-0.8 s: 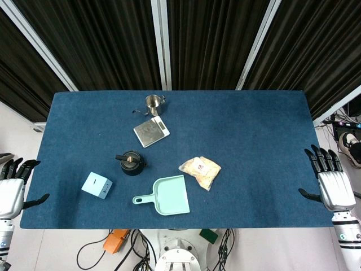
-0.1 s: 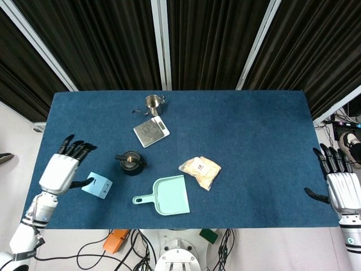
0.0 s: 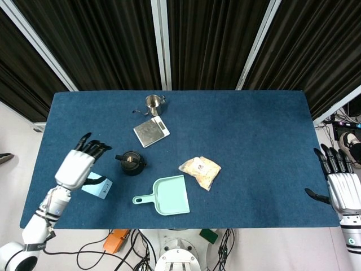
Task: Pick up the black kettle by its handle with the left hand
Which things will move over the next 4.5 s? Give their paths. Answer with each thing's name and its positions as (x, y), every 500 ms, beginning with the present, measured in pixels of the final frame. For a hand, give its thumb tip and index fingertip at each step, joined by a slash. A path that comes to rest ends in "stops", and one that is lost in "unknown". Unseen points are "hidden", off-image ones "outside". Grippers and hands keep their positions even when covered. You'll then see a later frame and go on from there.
black kettle: (131, 163) (131, 163) (131, 163) (131, 163) (132, 163) (133, 162) (130, 161) (119, 156) (110, 152) (105, 151)
left robot hand: (106, 177)/(112, 148) (136, 171)/(139, 150) (138, 171)/(139, 152) (139, 172)/(139, 156) (146, 174)/(137, 158) (148, 173)/(133, 158) (141, 163)/(126, 156) (131, 150)/(115, 151) (117, 146)/(106, 148) (113, 146)/(102, 147)
right robot hand: (305, 189)/(314, 148) (309, 189)/(319, 149) (308, 189)/(318, 149) (307, 189)/(316, 149) (308, 190)/(317, 149) (308, 190)/(319, 150) (310, 190)/(321, 150) (311, 191)/(323, 151) stops

